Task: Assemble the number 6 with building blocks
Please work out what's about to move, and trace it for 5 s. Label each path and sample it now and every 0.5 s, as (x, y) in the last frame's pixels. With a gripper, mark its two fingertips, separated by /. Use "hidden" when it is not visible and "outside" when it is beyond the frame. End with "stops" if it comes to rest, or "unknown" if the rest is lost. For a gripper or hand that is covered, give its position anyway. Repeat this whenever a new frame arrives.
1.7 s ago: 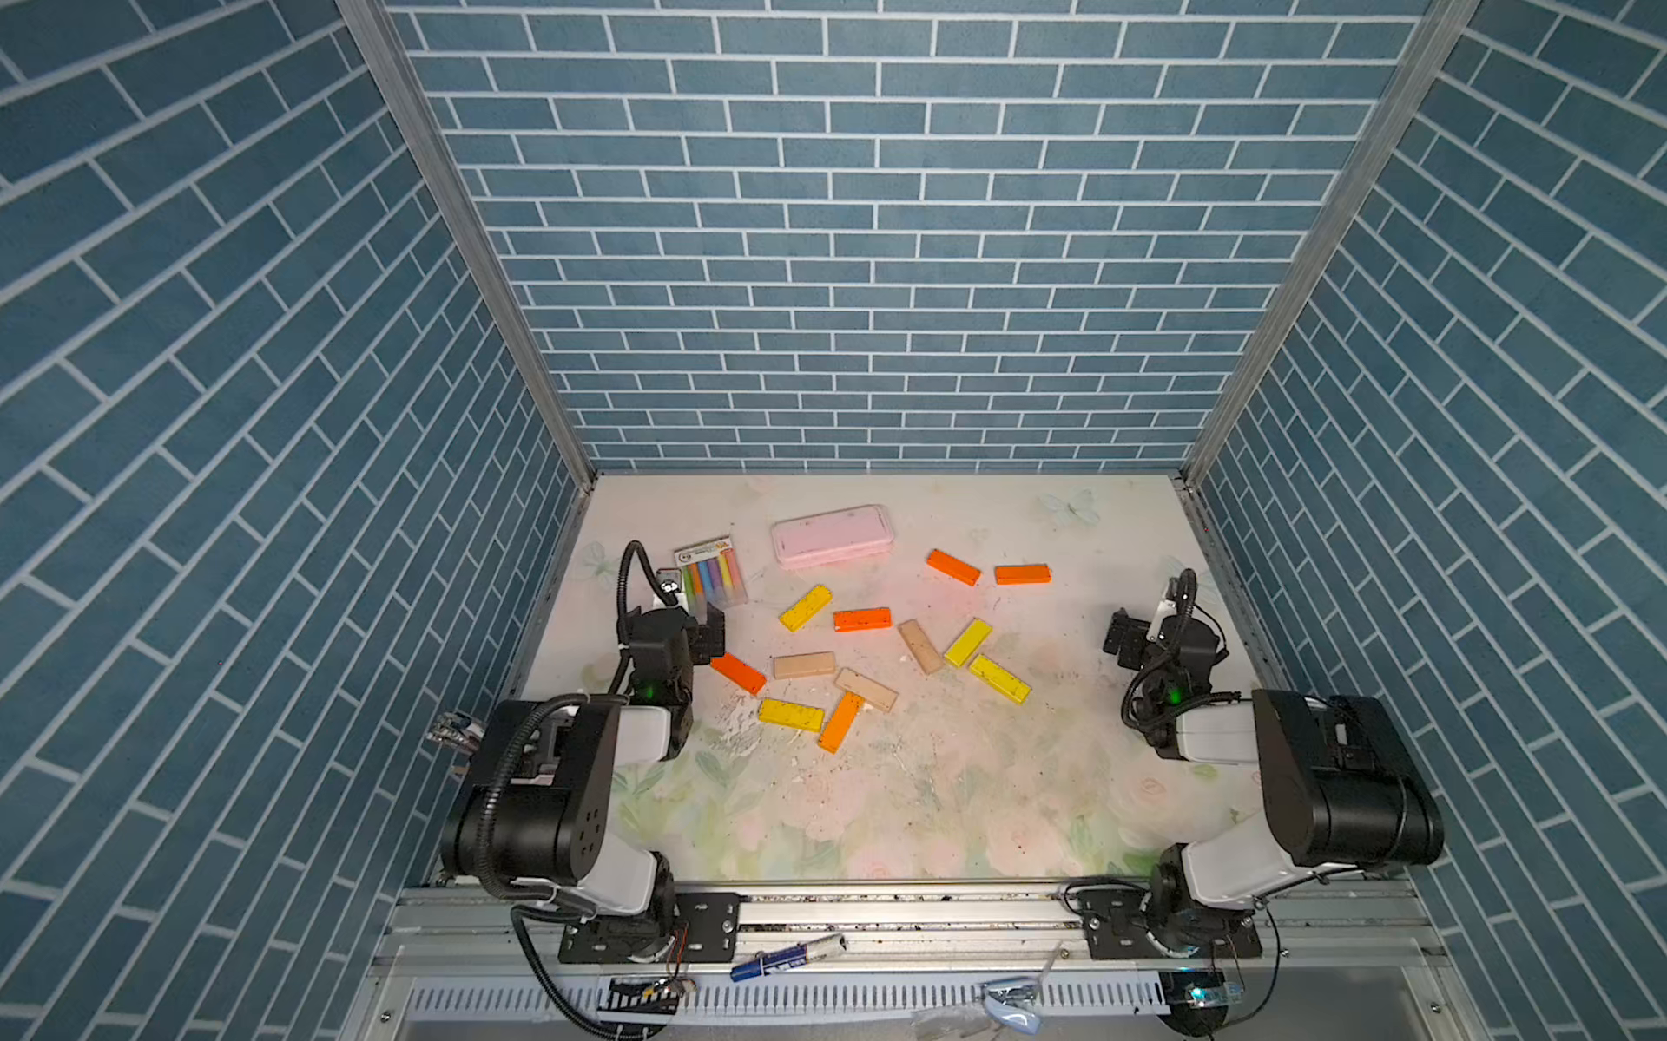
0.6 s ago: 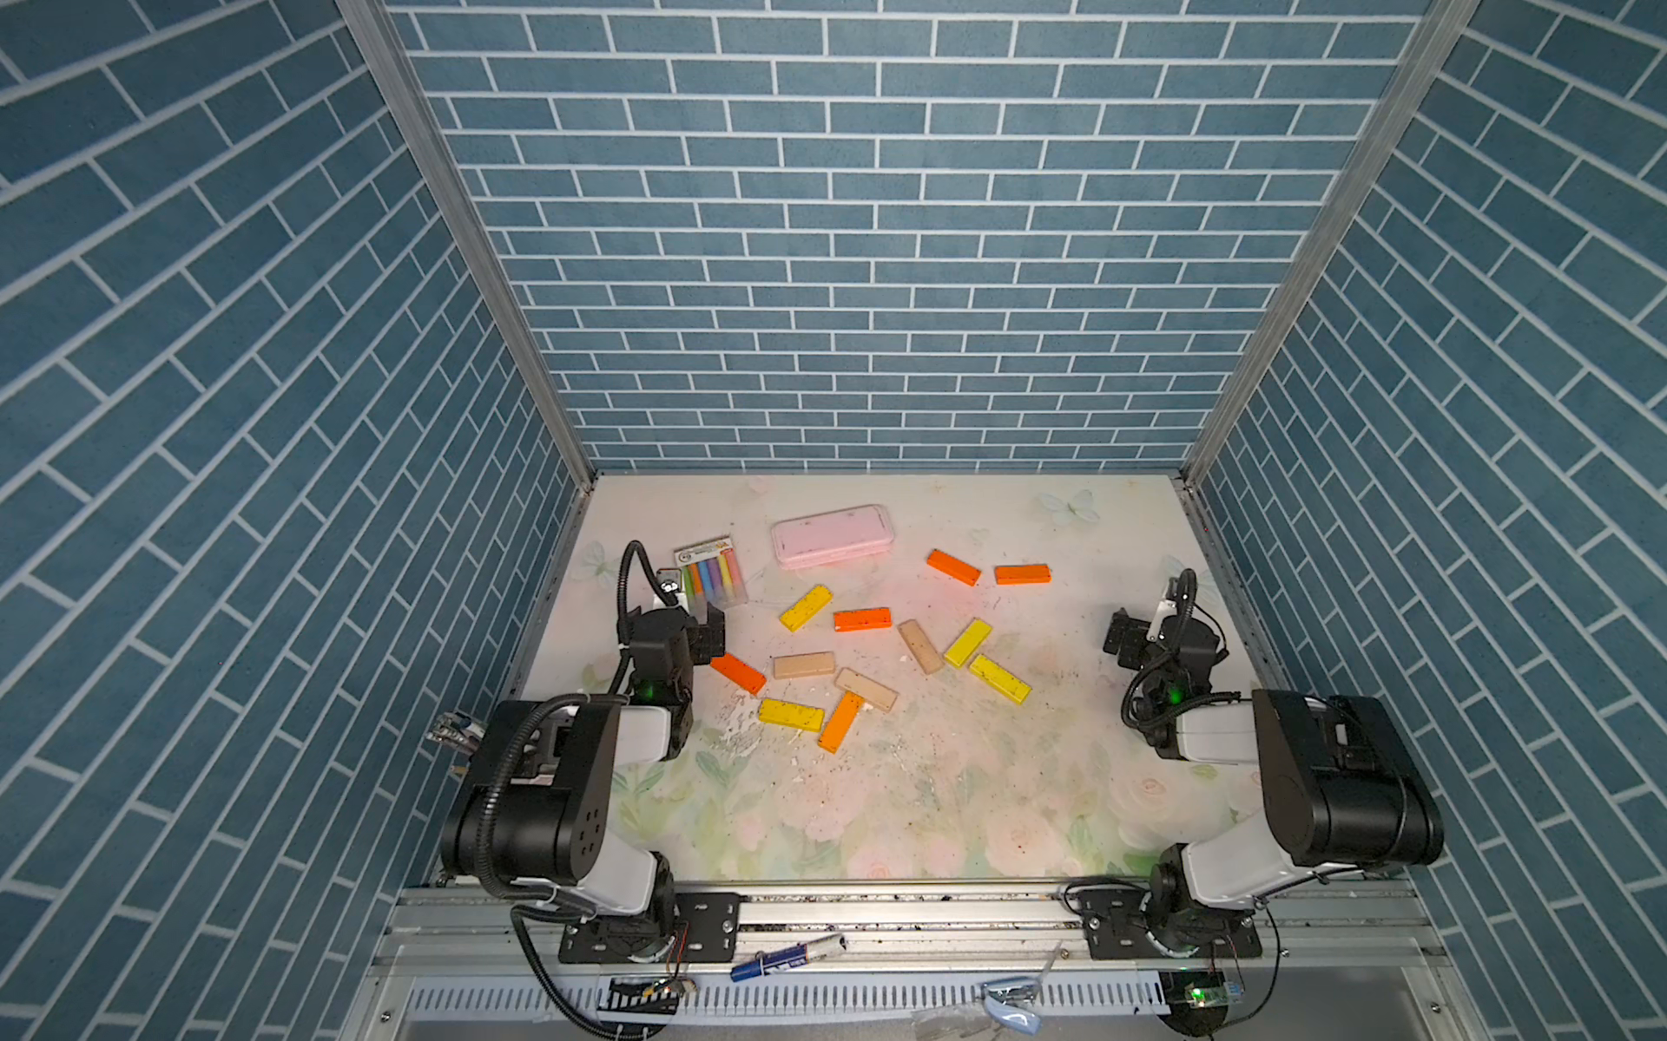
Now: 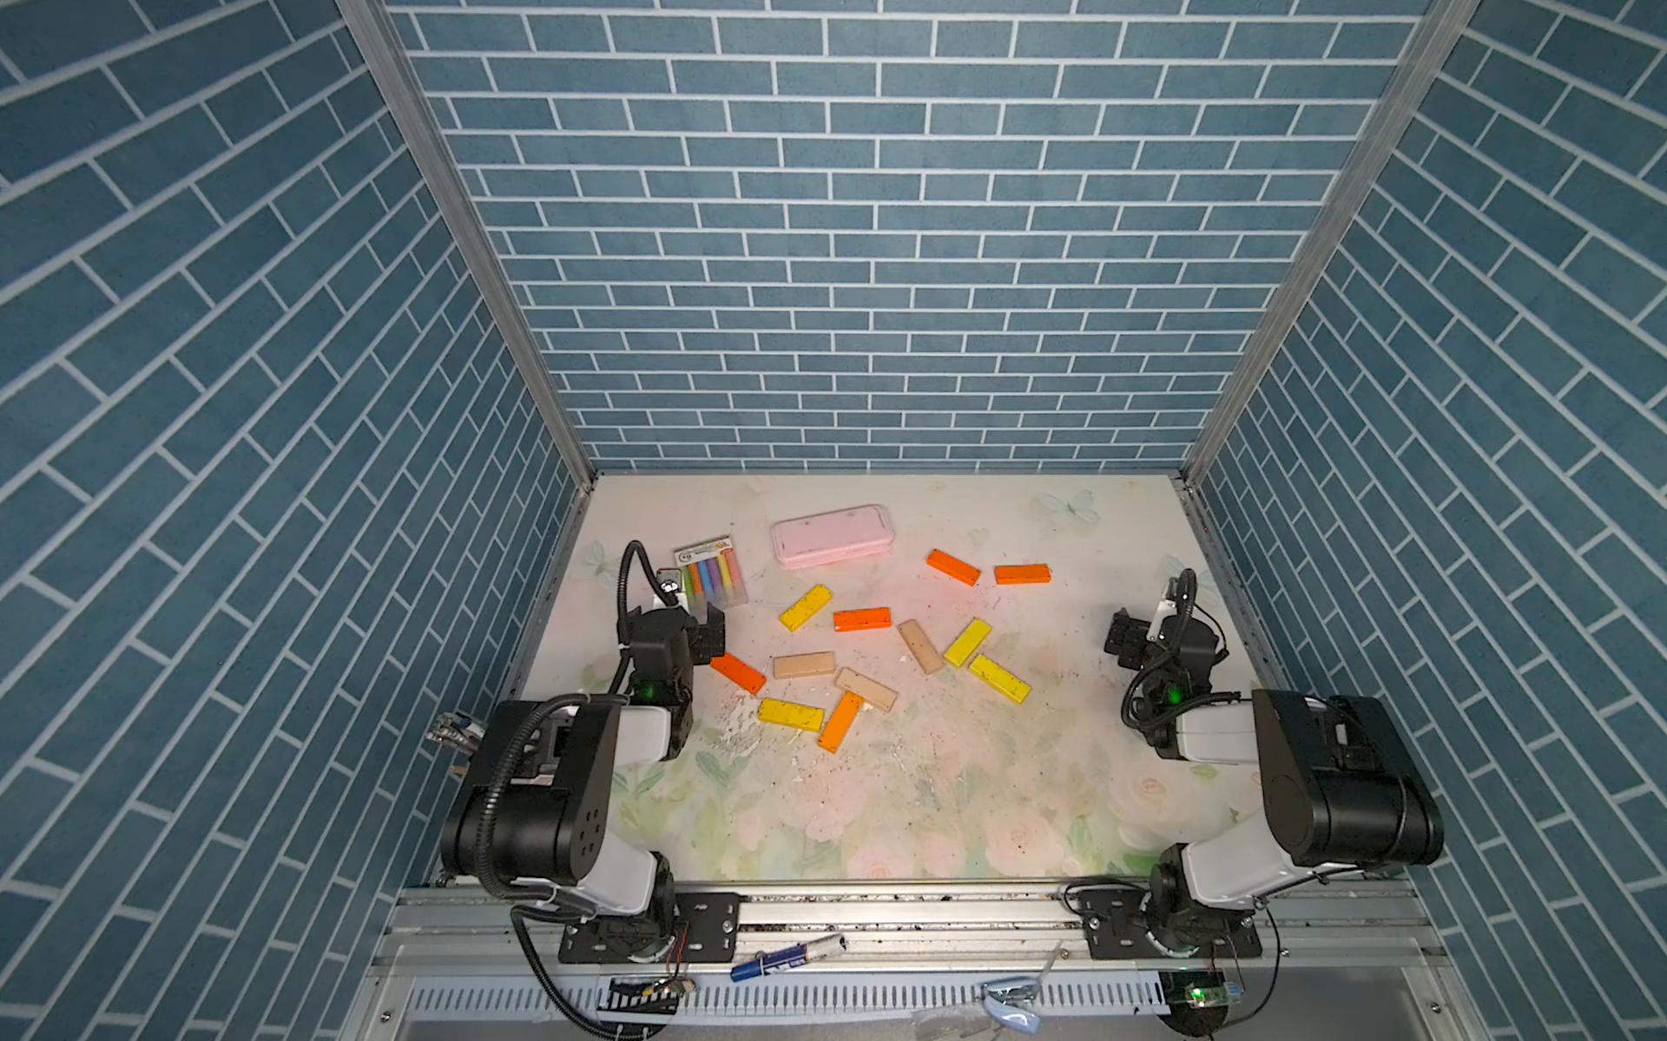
robot's left gripper: (643, 610)/(708, 607) (650, 608)/(715, 608) (638, 577)/(708, 573) (681, 576)/(750, 576) (764, 575)/(825, 587) (779, 588)/(837, 601) stops
robot's right gripper: (1124, 612)/(1186, 627) (1128, 619)/(1191, 635) (1149, 600)/(1217, 621) (1092, 576)/(1154, 590) (999, 594)/(1048, 588) (964, 574)/(998, 559) (950, 564)/(976, 552) (948, 567)/(969, 556) (942, 571)/(963, 560) (948, 574)/(960, 568) (967, 588)/(982, 585)

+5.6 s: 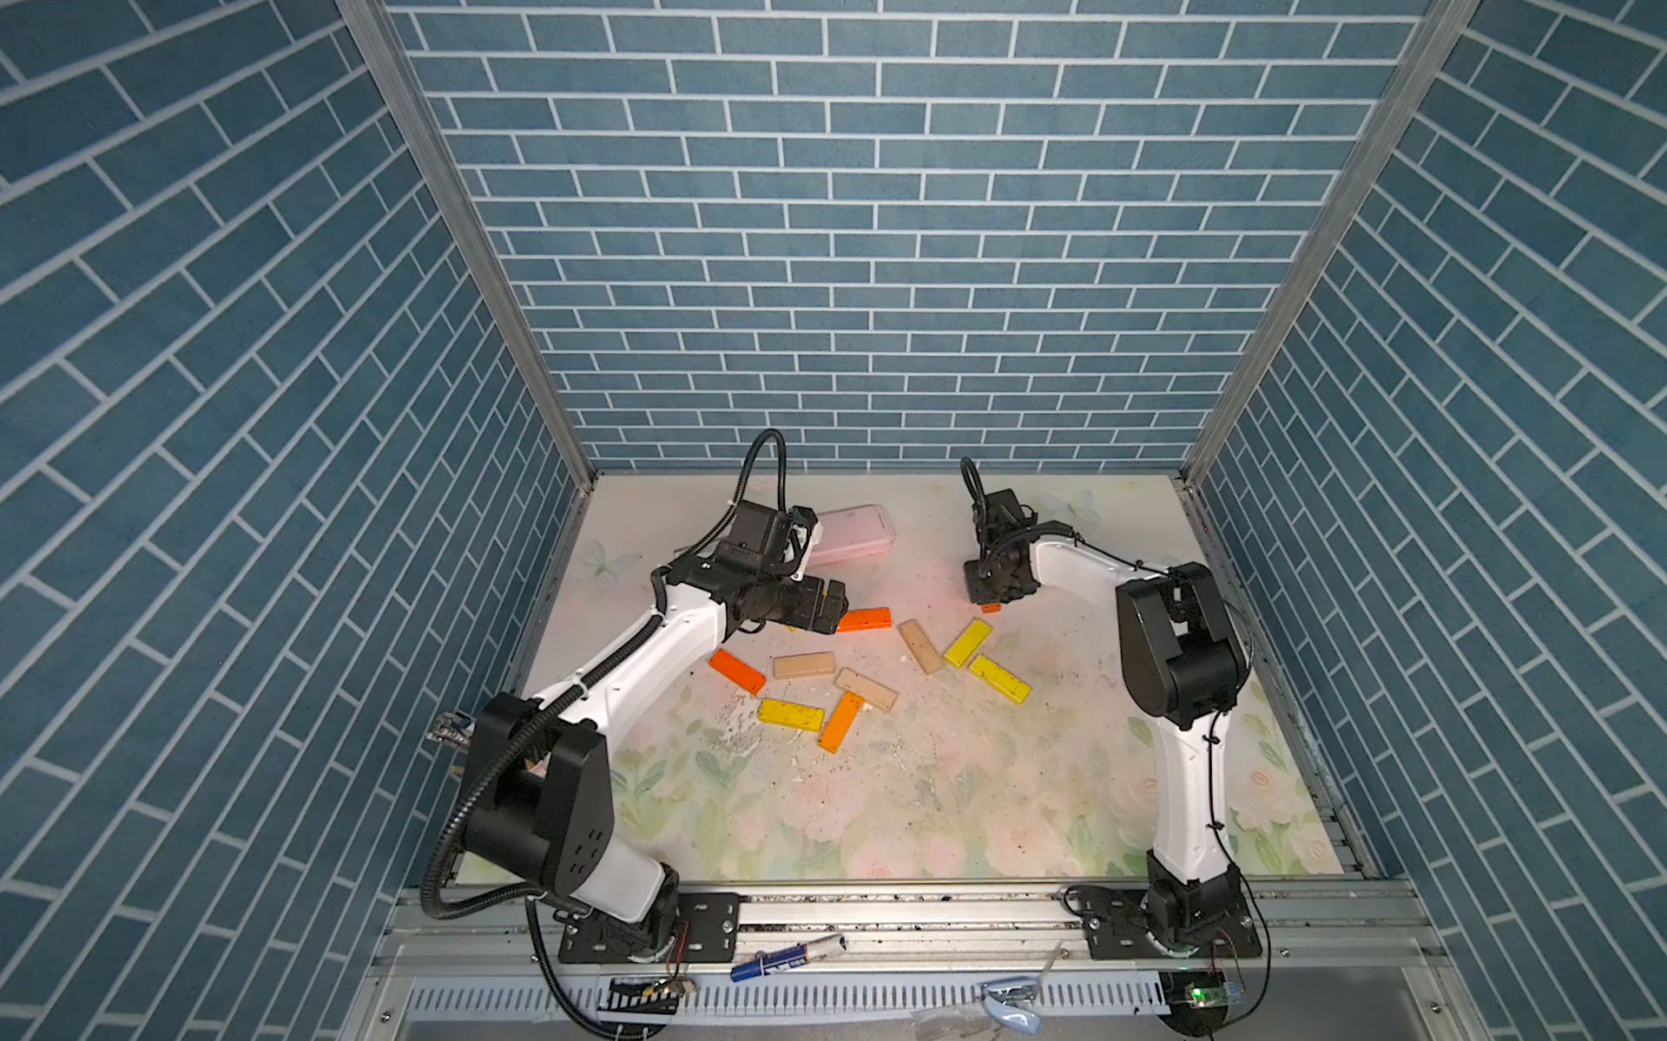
yellow block: (1000, 679) (1000, 679) (1000, 679) (1000, 679) (1000, 679) (1000, 679) (1000, 679) (1000, 679) (1002, 680) (1011, 681) (1081, 640)
robot's left gripper: (789, 594)/(846, 607) (790, 595)/(847, 608) (792, 599)/(848, 612) (793, 602)/(849, 614) (794, 603)/(850, 615) (795, 604)/(851, 615) (793, 602)/(849, 614) (801, 604)/(858, 618) (804, 607)/(860, 623) (808, 609)/(864, 627) (864, 610)/(912, 635)
robot's right gripper: (978, 592)/(993, 590) (976, 575)/(1007, 572) (983, 584)/(1013, 581) (978, 597)/(1004, 594) (981, 597)/(998, 596) (982, 596)/(998, 596) (984, 557)/(1022, 556) (986, 660)/(1022, 654) (980, 676)/(1007, 665) (992, 688)/(1008, 683) (1068, 622)/(1086, 628)

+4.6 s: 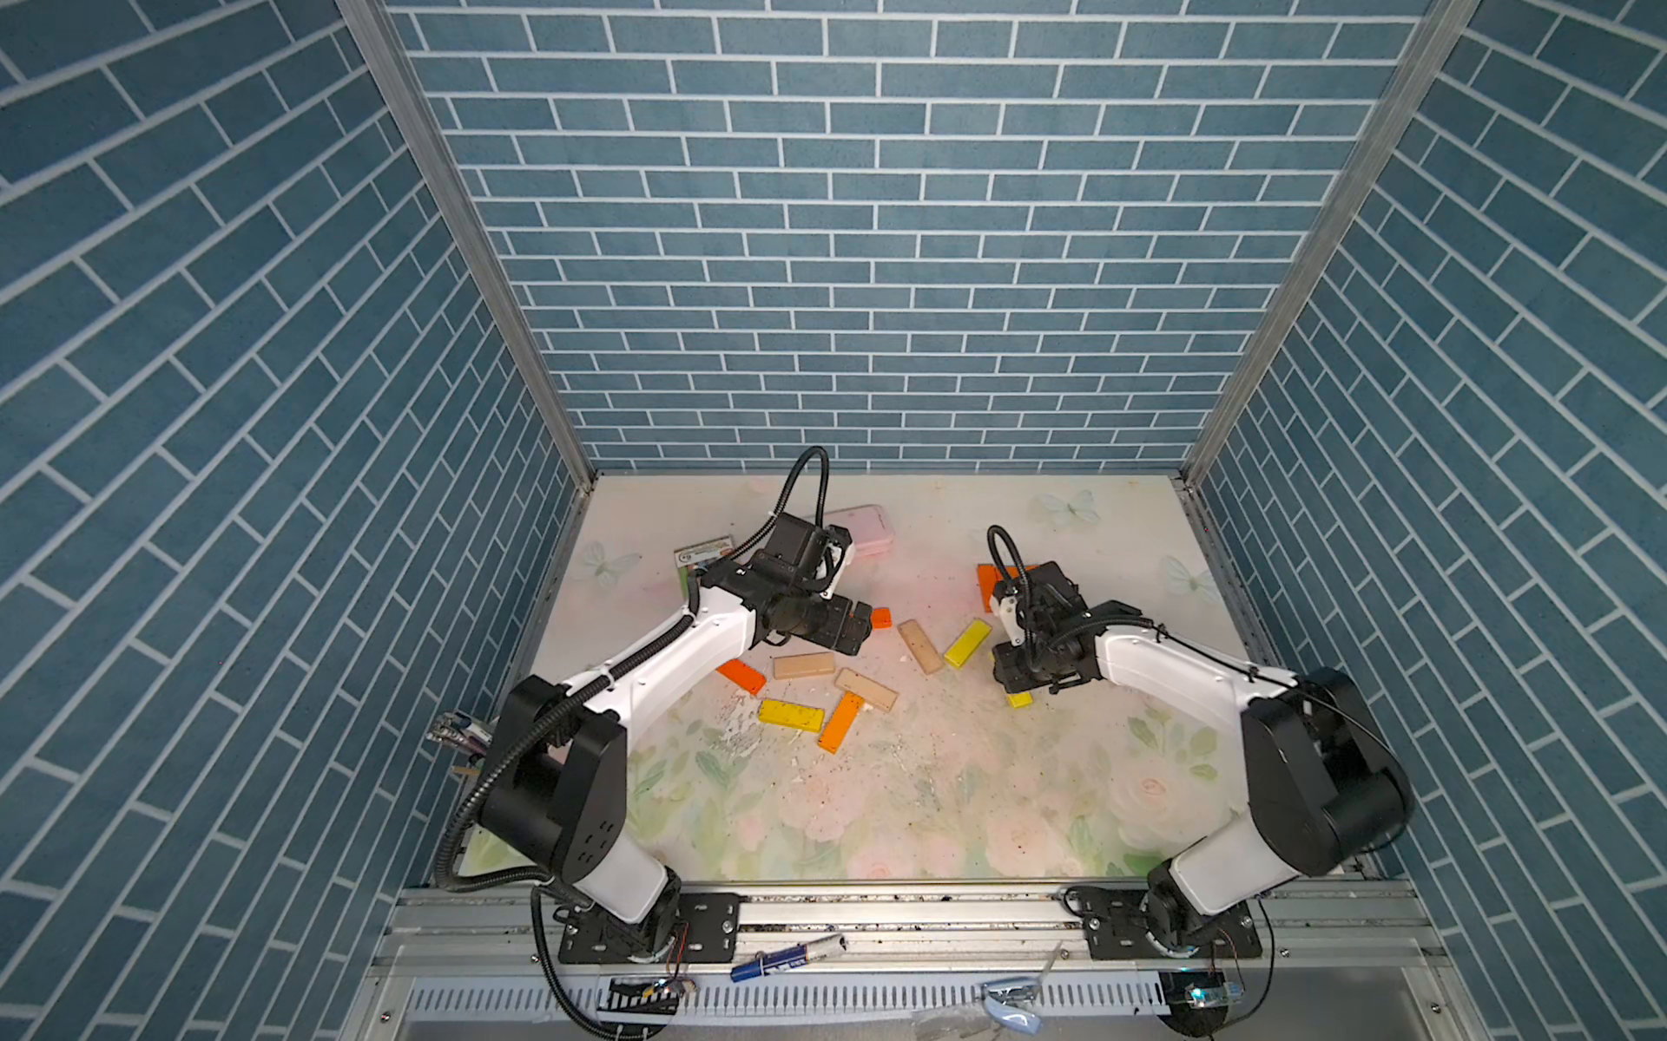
yellow block: (1013, 682) (1098, 637) (1144, 629) (1143, 625) (1097, 632) (1023, 656) (1010, 653) (1003, 643) stops
yellow block: (966, 640) (966, 640) (966, 640) hidden (912, 645) (888, 645) stops
robot's left gripper: (814, 612)/(869, 631) (897, 617)/(941, 644) (937, 639)/(968, 661) (956, 643)/(973, 654) (909, 645)/(924, 653) (884, 645)/(900, 651) stops
robot's right gripper: (997, 675)/(1014, 671) (1102, 623)/(1119, 632) (1141, 609)/(1156, 622) (1138, 605)/(1154, 616) (1075, 618)/(1092, 623) (1010, 651)/(1027, 651) (1000, 648)/(1017, 648) (990, 638)/(1007, 638) stops

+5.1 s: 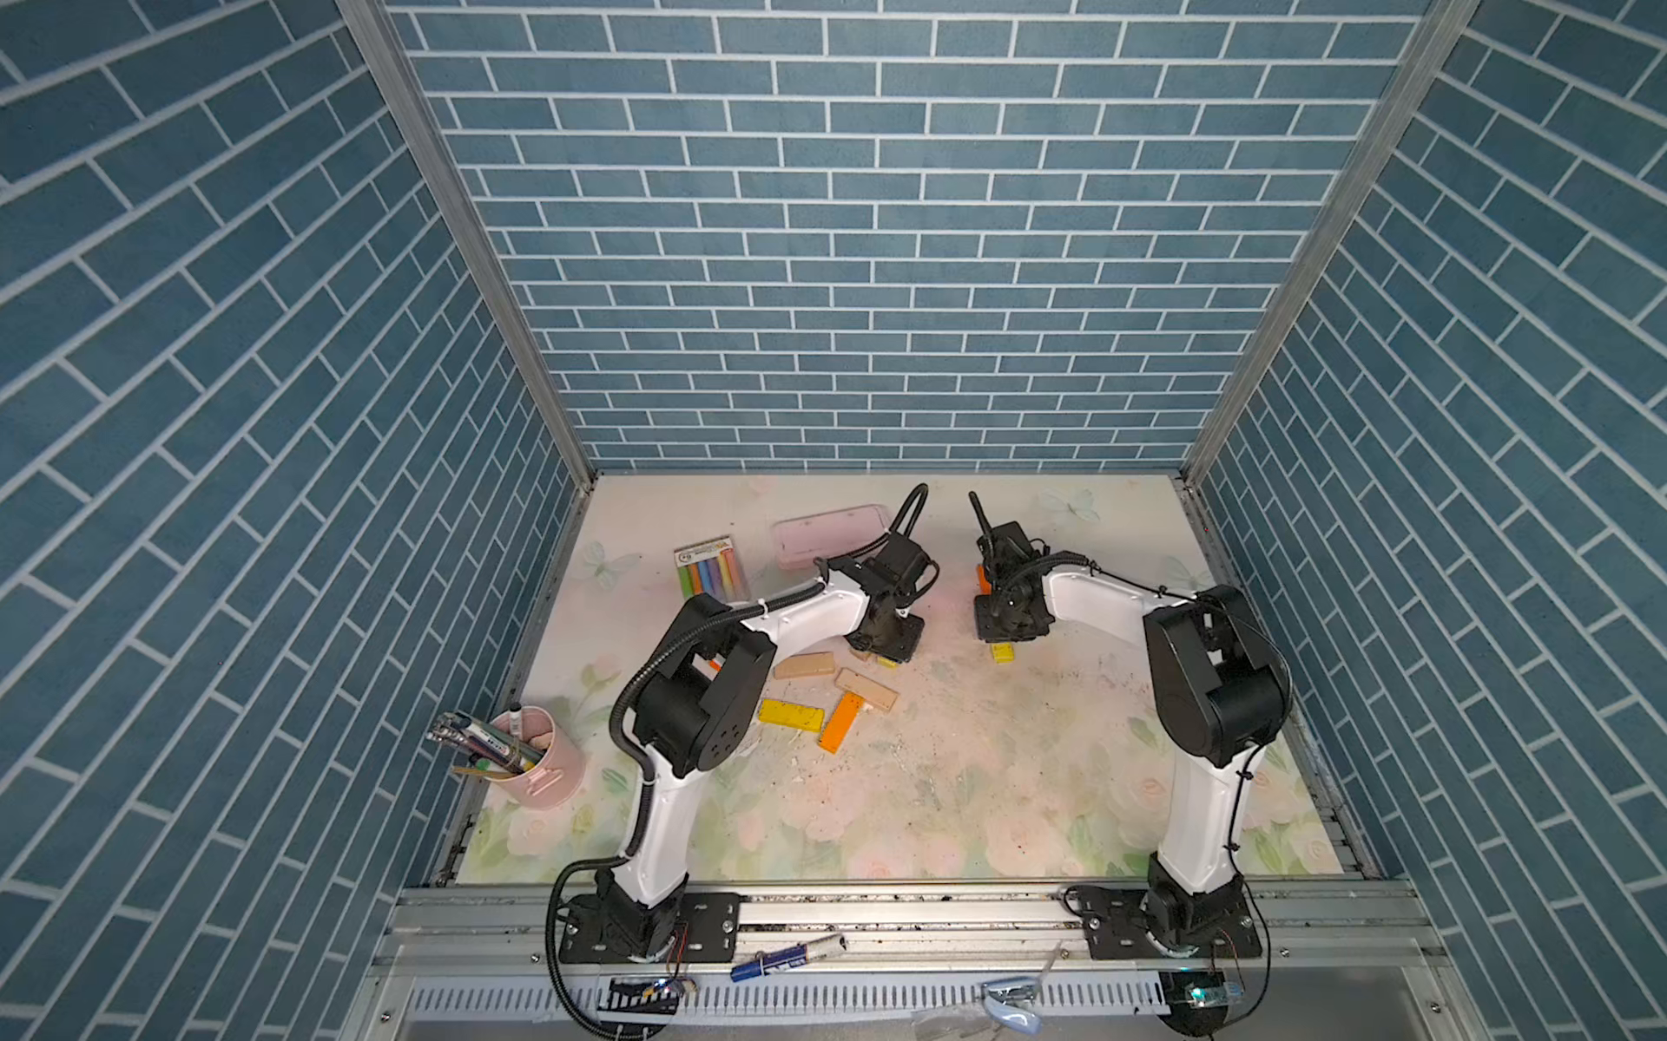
yellow block: (891, 645) (891, 645) (891, 645) (908, 668) (933, 700) (976, 739) (979, 747) (979, 747) (979, 747) (979, 747) hidden
robot's left gripper: (888, 643)/(904, 649) (888, 643)/(904, 649) (887, 644)/(903, 650) (897, 650)/(913, 656) (930, 702)/(945, 712) (969, 742)/(984, 756) (971, 745)/(985, 762) (927, 664)/(962, 695) (849, 618)/(906, 651) (834, 625)/(891, 654) (836, 620)/(892, 648)
robot's right gripper: (989, 632)/(1006, 631) (991, 630)/(1007, 630) (987, 631)/(1012, 630) (1043, 561)/(1077, 567) (1104, 604)/(1137, 619) (1123, 599)/(1152, 619) (1123, 596)/(1153, 613) (1098, 618)/(1135, 631) (994, 717)/(1054, 707) (966, 756)/(1021, 731) (950, 756)/(1005, 729)

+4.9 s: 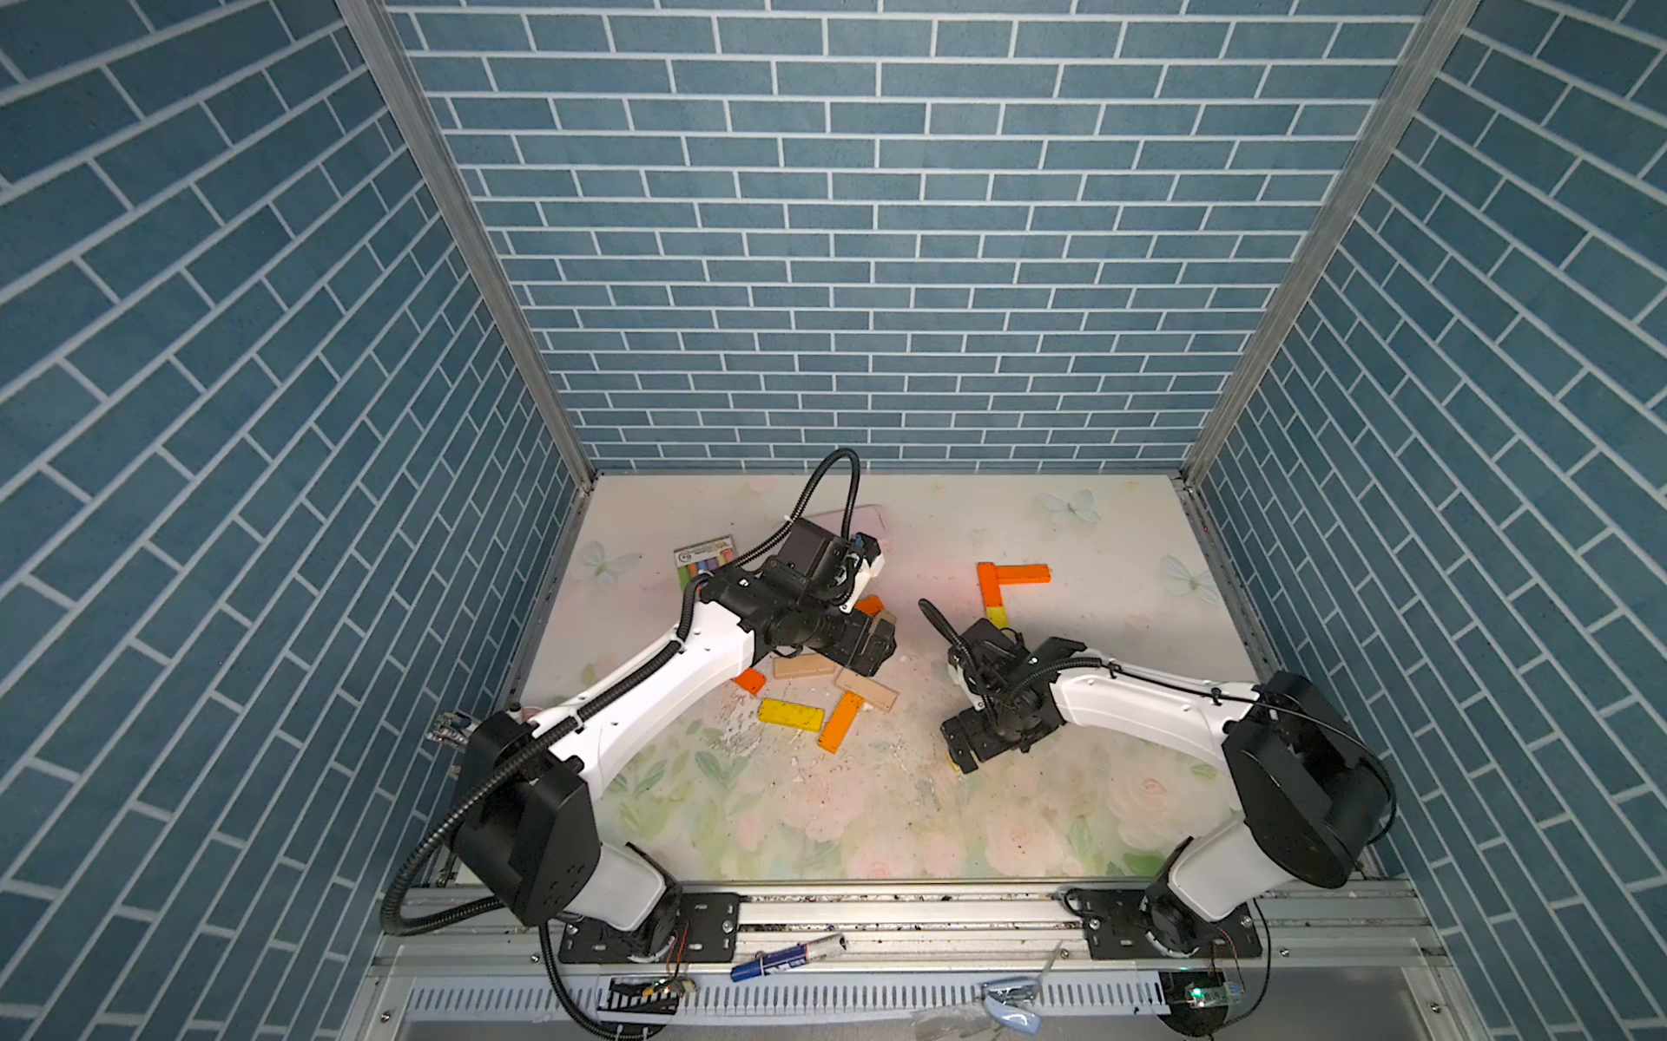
yellow block: hidden (977, 773) (977, 773) (980, 775) (980, 777) (1010, 725) (1060, 635) (1067, 610) (1056, 609) (1045, 614) (1040, 617)
robot's left gripper: (836, 621)/(892, 649) (837, 620)/(893, 648) (838, 621)/(893, 648) (831, 617)/(887, 644) (795, 601)/(854, 618) (787, 599)/(847, 612) (795, 602)/(854, 611) (809, 610)/(867, 620) stops
robot's right gripper: (954, 757)/(1008, 731) (940, 753)/(995, 726) (947, 736)/(998, 712) (956, 777)/(991, 751) (964, 782)/(982, 767) (990, 703)/(1007, 700) (1066, 593)/(1076, 607) (1066, 598)/(1070, 614) (1055, 599)/(1058, 615) (1042, 605)/(1045, 620) (1039, 607)/(1042, 622)

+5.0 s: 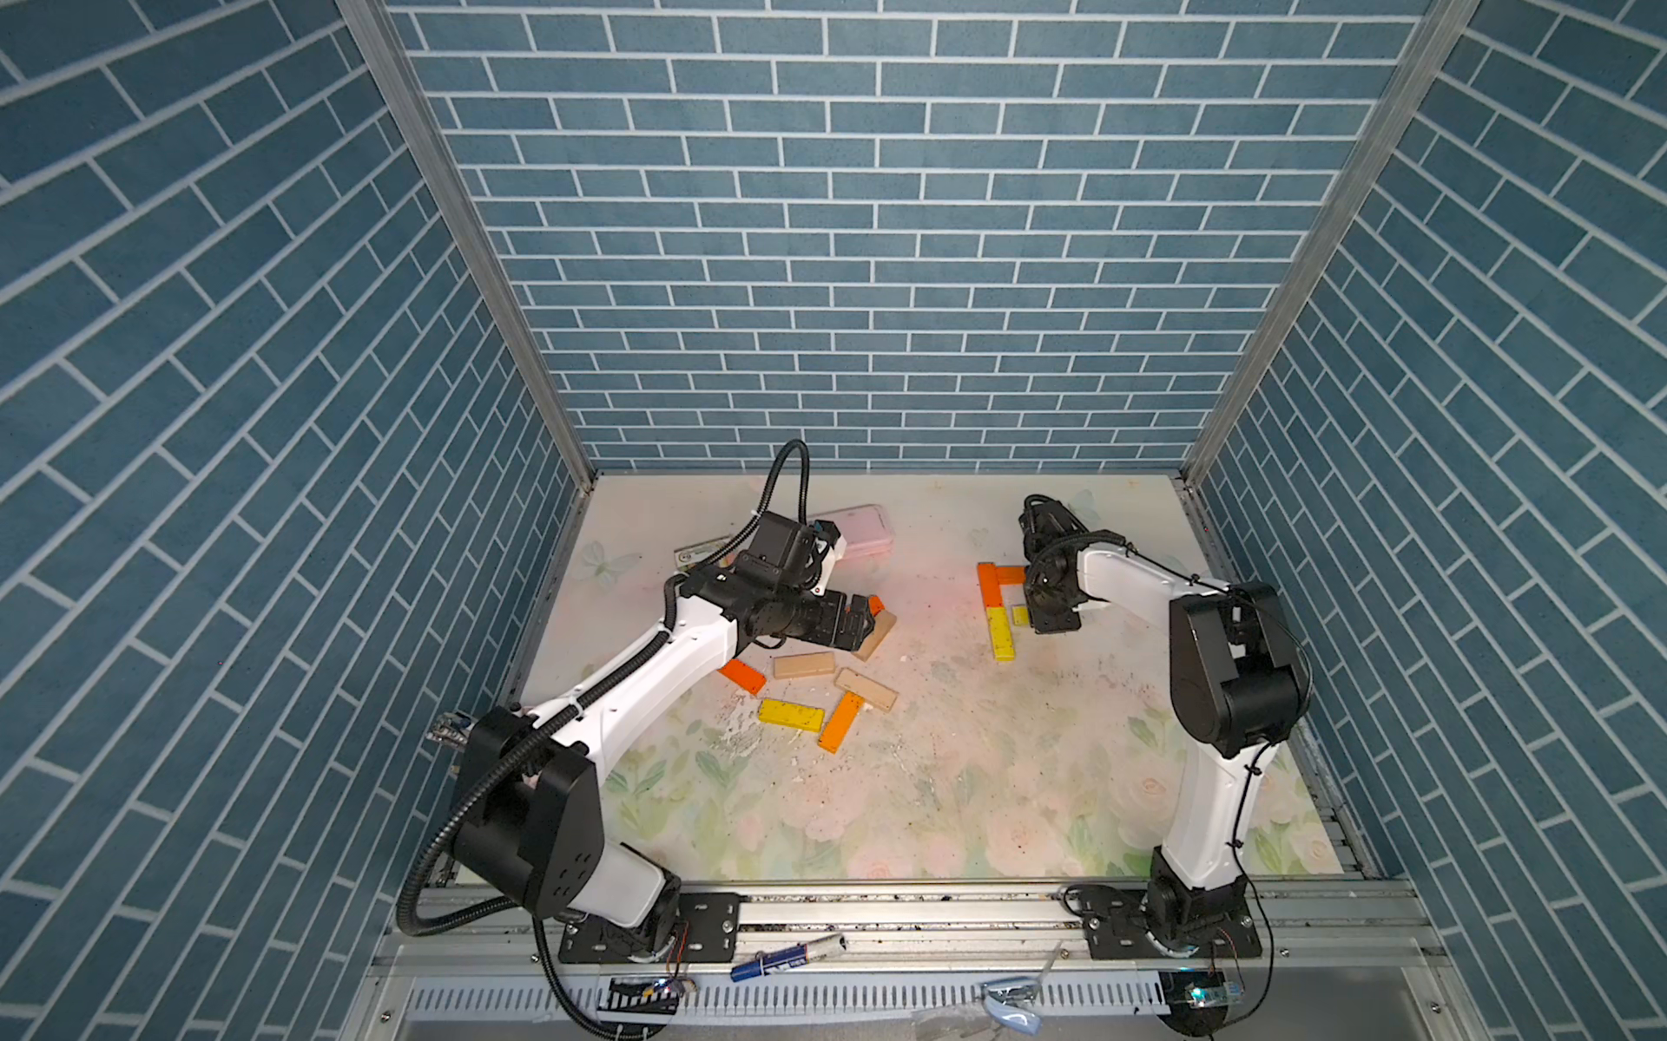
robot's right gripper: (1039, 607)/(1042, 623) (1038, 604)/(1043, 630) (1083, 547)/(1099, 578) (1129, 598)/(1154, 612) (1099, 617)/(1123, 625) (1087, 624)/(1113, 631) (1074, 622)/(1104, 629) (1070, 617)/(1102, 625) (1065, 612)/(1102, 620) (1077, 606)/(1111, 613) (1055, 637)/(1084, 634)

